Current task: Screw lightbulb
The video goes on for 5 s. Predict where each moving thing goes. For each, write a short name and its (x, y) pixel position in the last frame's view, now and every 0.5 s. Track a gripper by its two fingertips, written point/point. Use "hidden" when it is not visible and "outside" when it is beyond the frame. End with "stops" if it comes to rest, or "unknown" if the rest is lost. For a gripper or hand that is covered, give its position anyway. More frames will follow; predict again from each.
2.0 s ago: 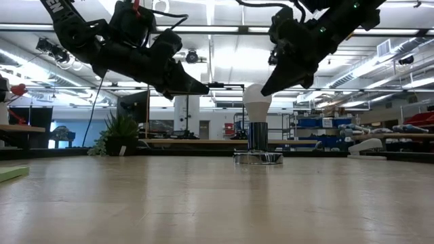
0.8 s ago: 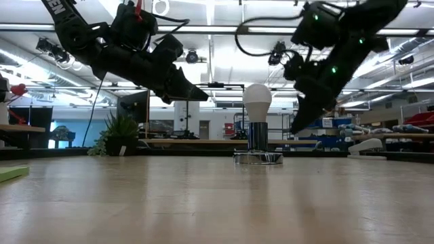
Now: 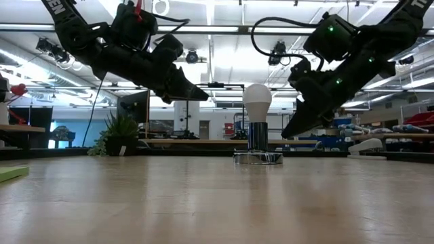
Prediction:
white lightbulb: (257, 104) (257, 104) (257, 104) (257, 104) (257, 104) (257, 104) (256, 104) (249, 104) stops
chrome lamp socket base: (258, 145) (258, 145) (258, 145) (258, 145) (258, 145) (258, 145) (256, 145) (250, 145) stops
robot's left gripper: (207, 98)/(207, 98) (208, 96)/(208, 96) (208, 95)/(208, 95) (208, 95)/(208, 95) (208, 95)/(208, 95) (208, 95)/(208, 95) (209, 94)/(209, 94) (209, 93)/(209, 93) (206, 94)/(206, 94) (218, 103)/(218, 103) (232, 126)/(232, 126)
robot's right gripper: (283, 136)/(283, 136) (289, 142)/(290, 142) (293, 146)/(294, 146) (290, 144)/(290, 144) (291, 145)/(291, 145) (289, 143)/(289, 143) (285, 161)/(285, 161) (275, 160)/(275, 160) (274, 140)/(275, 140) (271, 119)/(271, 119) (270, 105)/(271, 106)

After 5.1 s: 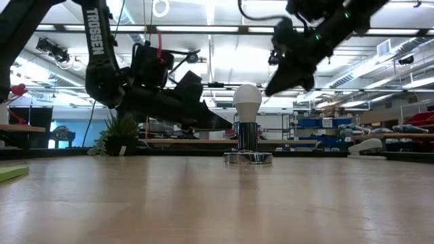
white lightbulb: (248, 104) (250, 104) (252, 104) (254, 104) (255, 104) stops
chrome lamp socket base: (248, 145) (250, 145) (251, 145) (252, 144) (255, 145) stops
robot's left gripper: (231, 126)/(231, 126) (235, 142)/(235, 142) (238, 146)/(238, 146) (237, 148)/(237, 148) (245, 141)/(245, 141) (245, 150)/(245, 150) stops
robot's right gripper: (266, 94)/(267, 96) (245, 67)/(250, 73) (240, 76)/(248, 83) (242, 93)/(250, 98) (245, 93)/(253, 99) (244, 85)/(251, 91) (246, 80)/(251, 86) (246, 93)/(258, 100) (252, 96)/(248, 99) (237, 78)/(243, 85) (246, 91)/(260, 97)

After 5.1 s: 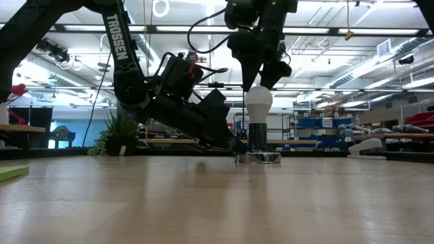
robot's right gripper: (246, 91)/(261, 98) (246, 91)/(257, 98) (247, 88)/(243, 91) (246, 79)/(255, 85) (252, 97)/(266, 104) (261, 102)/(255, 105) (249, 90)/(257, 96) (246, 99)/(260, 105) (259, 102)/(248, 102) (243, 84)/(243, 88) (241, 95)/(258, 100)

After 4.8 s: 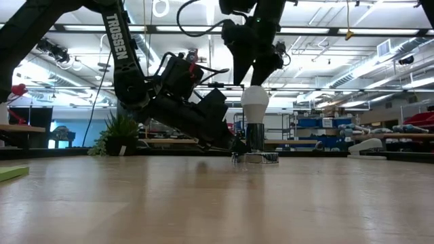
robot's right gripper: (236, 85)/(251, 91) (247, 101)/(261, 105) (258, 101)/(248, 100) (246, 86)/(255, 90) (248, 101)/(266, 106) (263, 103)/(251, 104) (251, 87)/(246, 91) (245, 92)/(262, 97) (254, 99)/(261, 103) (257, 96)/(245, 95) (247, 74)/(257, 80)

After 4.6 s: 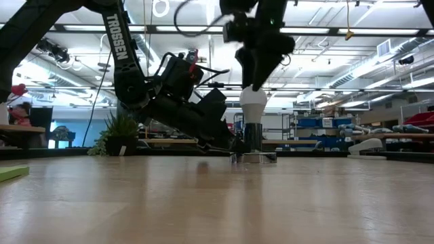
robot's right gripper: (256, 92)/(245, 91) (249, 78)/(260, 83) (245, 90)/(258, 96) (252, 98)/(261, 105) (255, 99)/(257, 104) (262, 102)/(251, 102) (263, 102)/(262, 102) (242, 97)/(252, 101) (248, 97)/(251, 101) (250, 97)/(240, 95) (243, 76)/(244, 75)

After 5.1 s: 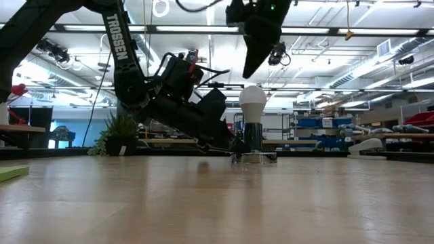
robot's right gripper: (245, 77)/(246, 76) (248, 87)/(249, 88) (245, 84)/(255, 89) (244, 97)/(258, 104) (255, 103)/(251, 105) (257, 100)/(251, 101) (242, 94)/(259, 101) (248, 99)/(255, 102) (258, 99)/(250, 99) (244, 86)/(256, 93) (248, 102)/(261, 106)

